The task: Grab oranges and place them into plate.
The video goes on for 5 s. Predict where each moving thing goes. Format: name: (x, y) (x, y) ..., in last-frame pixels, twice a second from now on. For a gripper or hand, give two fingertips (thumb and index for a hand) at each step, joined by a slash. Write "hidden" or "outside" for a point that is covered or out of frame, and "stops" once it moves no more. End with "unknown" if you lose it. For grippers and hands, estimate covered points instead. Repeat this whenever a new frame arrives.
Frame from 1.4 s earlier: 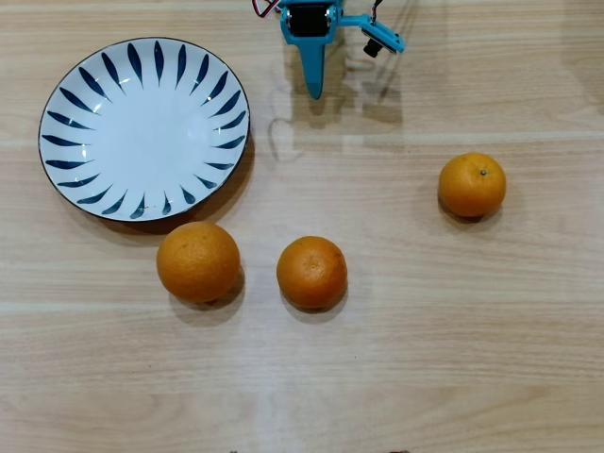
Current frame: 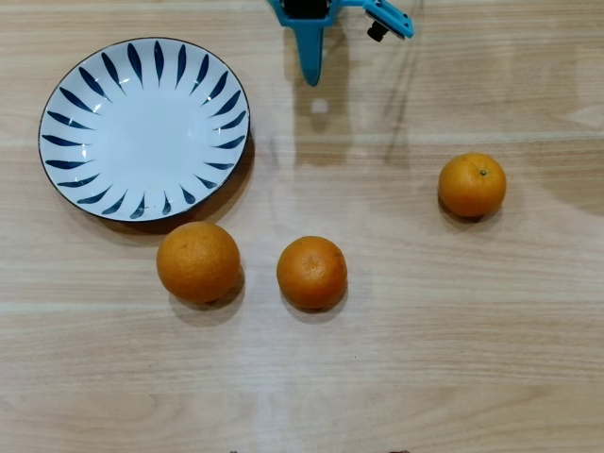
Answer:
large orange: (198, 262) (198, 262) (198, 262) (198, 262) (198, 262) (198, 263) (199, 267) (199, 272) (197, 271) (193, 244) (168, 192)
gripper: (313, 86)/(313, 86) (290, 127)/(290, 127) (276, 135)/(276, 135) (268, 187)/(257, 188) (248, 238)/(214, 237) (253, 238)/(193, 232) (231, 255)/(172, 246) (228, 279)/(171, 270) (229, 279)/(179, 269) (231, 250)/(181, 240) (205, 204)/(148, 193)

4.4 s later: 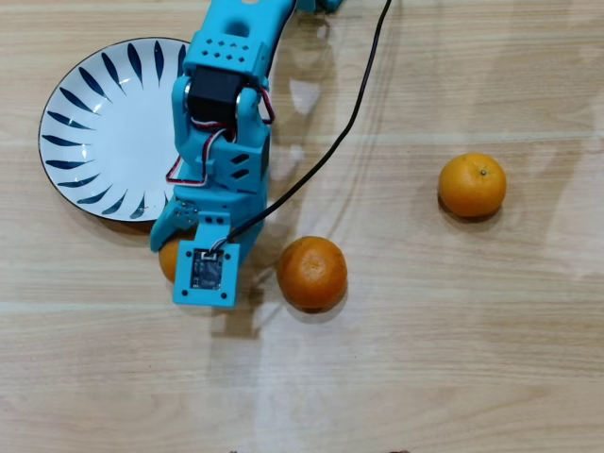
large orange: (198, 255) (173, 202) (92, 101) (116, 127) (92, 141) (91, 145) (90, 148) (89, 146) stops
small dark orange: (311, 273) (311, 273) (311, 273) (311, 273) (311, 273) (311, 273) (311, 273) (312, 273) (313, 274) (321, 267) (197, 129)
human hand: outside outside (587, 0)/(569, 12) (553, 41)/(531, 70) outside outside outside outside outside outside outside
gripper: (232, 259)/(183, 249) (215, 222)/(159, 212) (122, 119)/(67, 102) (145, 141)/(98, 126) (146, 146)/(81, 130) (281, 171)/(231, 168) (379, 227)/(308, 229) (368, 265)/(302, 264) (352, 278)/(293, 278) (348, 273)/(307, 273) (245, 151)/(198, 146)

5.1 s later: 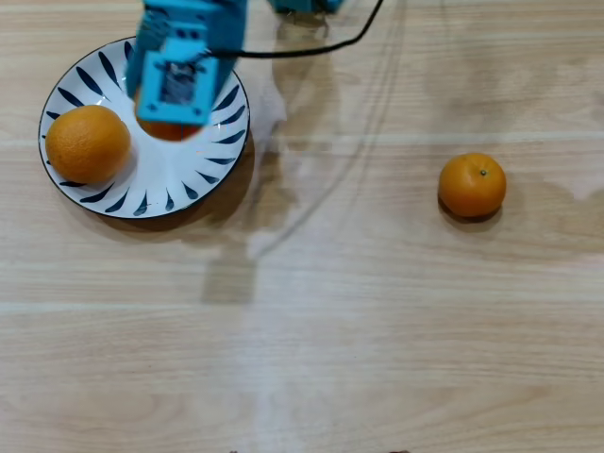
small dark orange: (172, 102) (148, 69) (160, 81) stops
gripper: (208, 117)/(162, 109) (168, 69)/(130, 57) (171, 77)/(113, 59) (345, 91)/(312, 95) (486, 131)/(425, 154) (487, 152)/(413, 179) (523, 126)/(452, 162) (537, 147)/(462, 192) (507, 175)/(434, 212) (509, 183)/(455, 209) (503, 182)/(448, 208)

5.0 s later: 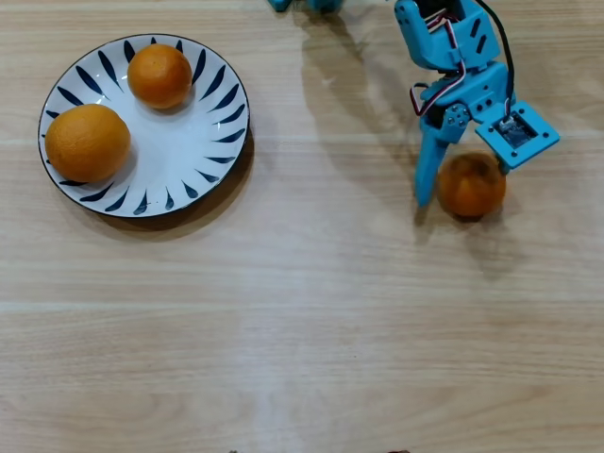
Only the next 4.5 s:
small orange with green stem: (472, 185) (474, 185) (485, 183) (487, 182) (485, 189) (492, 189) (366, 193) (160, 130) (182, 147) (181, 146)
gripper: (503, 182)/(448, 208) (486, 162)/(422, 189) (499, 178)/(440, 203) (512, 177)/(454, 200) (523, 185)/(472, 206) (520, 188)/(477, 205) (405, 203)/(356, 215) (198, 149)/(145, 144) (212, 150)/(118, 151) (319, 86)/(317, 87)

